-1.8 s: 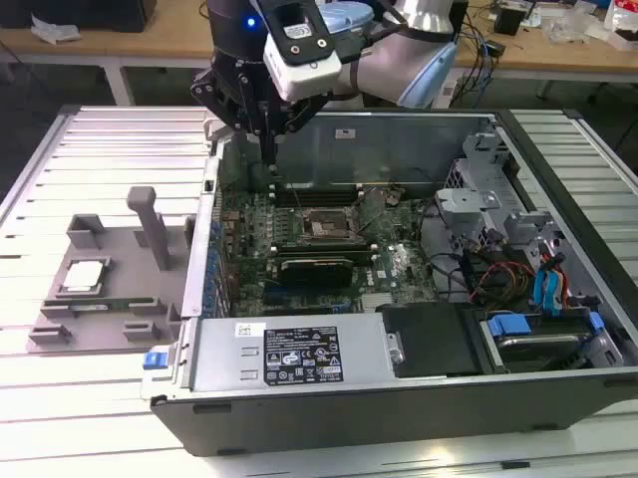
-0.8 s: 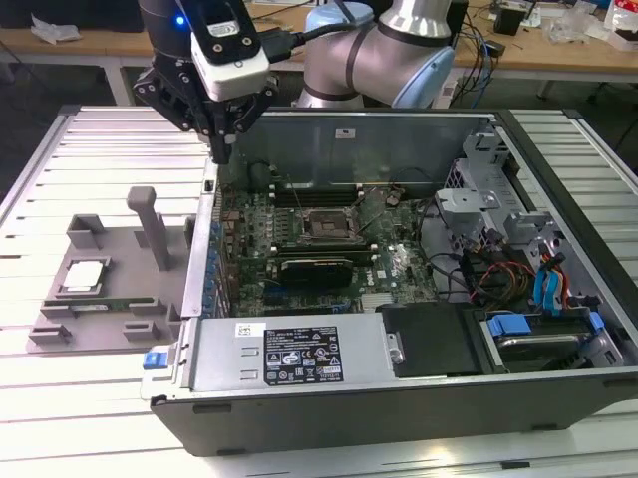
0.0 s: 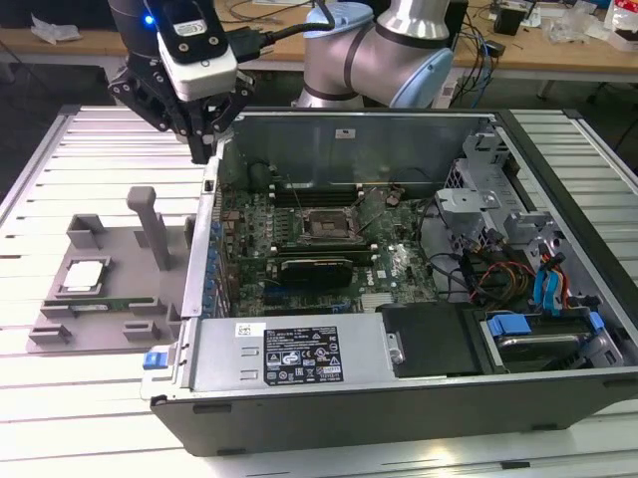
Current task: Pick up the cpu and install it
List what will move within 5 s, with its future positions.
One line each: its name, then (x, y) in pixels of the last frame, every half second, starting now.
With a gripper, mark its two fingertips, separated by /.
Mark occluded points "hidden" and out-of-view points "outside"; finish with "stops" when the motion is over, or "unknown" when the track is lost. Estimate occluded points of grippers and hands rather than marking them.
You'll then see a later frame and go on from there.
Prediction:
gripper: (206, 160)/(206, 160) (192, 160)/(191, 160) (177, 160)/(176, 160) (165, 160)/(164, 160) (152, 160)/(151, 160) (138, 160)/(137, 160) (122, 161)/(121, 160) (106, 161)/(105, 161) (91, 161)/(91, 161) (78, 161)/(78, 161) (67, 161)/(67, 161)

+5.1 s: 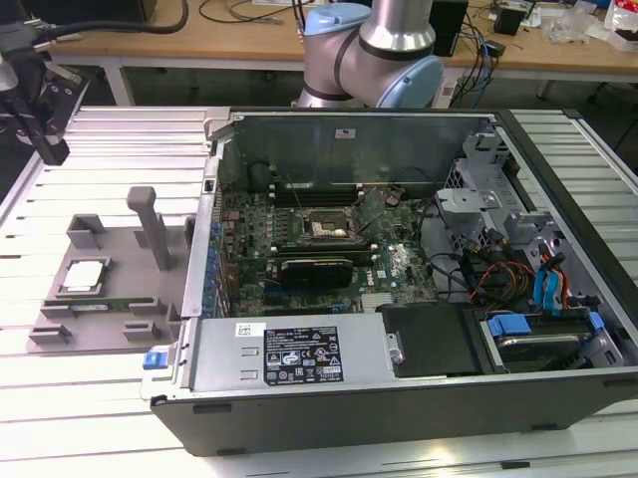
gripper: (65, 161)/(65, 161) (54, 161)/(54, 161) (37, 161)/(36, 161) (22, 161)/(22, 161) (14, 161)/(14, 161) (14, 161)/(13, 161) (13, 161)/(13, 161) (17, 162)/(9, 161) (31, 161)/outside (38, 164)/outside (41, 168)/outside

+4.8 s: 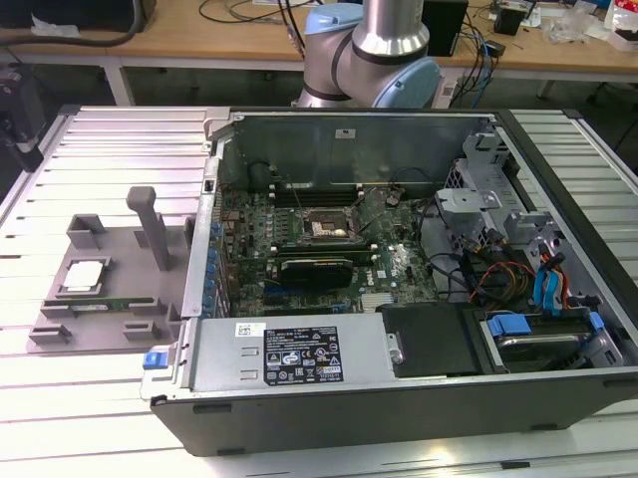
gripper: (40, 168)/outside (41, 170)/outside (43, 173)/outside (44, 174)/outside (45, 176)/outside (46, 178)/outside (48, 181)/(0, 179) (49, 182)/(1, 181) (49, 183)/(2, 182) stops

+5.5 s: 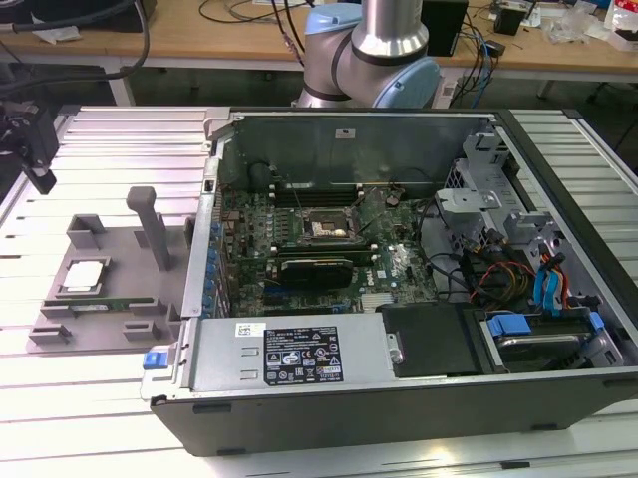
gripper: (53, 190)/(7, 188) (55, 192)/(9, 191) (57, 196)/(12, 195) (63, 203)/(18, 202) (63, 208)/(18, 208) (64, 210)/(19, 210) (65, 212)/(21, 212) (66, 214)/(22, 214) (68, 216)/(23, 216) (69, 219)/(26, 219) (70, 221)/(27, 221)

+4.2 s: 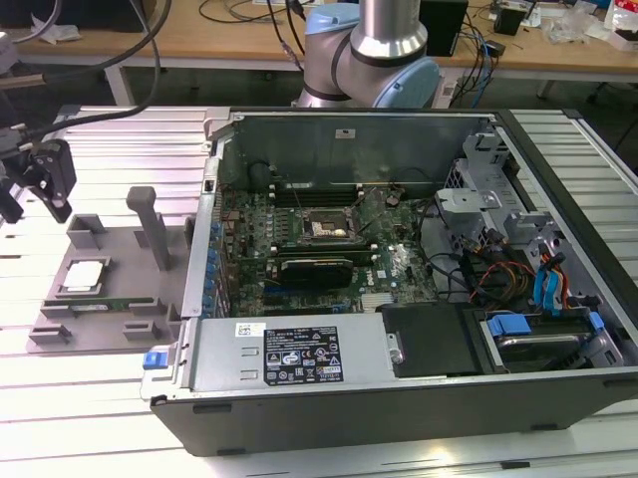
gripper: (68, 218)/(24, 218) (70, 220)/(26, 219) (71, 222)/(28, 222) (73, 225)/(30, 225) (74, 227)/(31, 227) (75, 228)/(32, 228) (76, 229)/(33, 229) (77, 231)/(34, 231) (78, 233)/(36, 233) (83, 238)/(41, 238) (84, 240)/(43, 240)

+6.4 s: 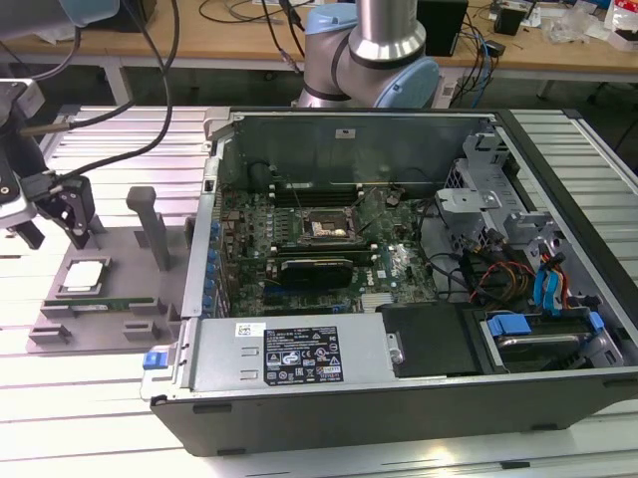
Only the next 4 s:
gripper: (86, 244)/(45, 244) (87, 246)/(47, 246) (89, 248)/(49, 248) (90, 250)/(50, 250) (92, 254)/(52, 254) (95, 259)/(55, 260) (99, 264)/(60, 266) (104, 268)/(66, 270) (107, 271)/(69, 273)

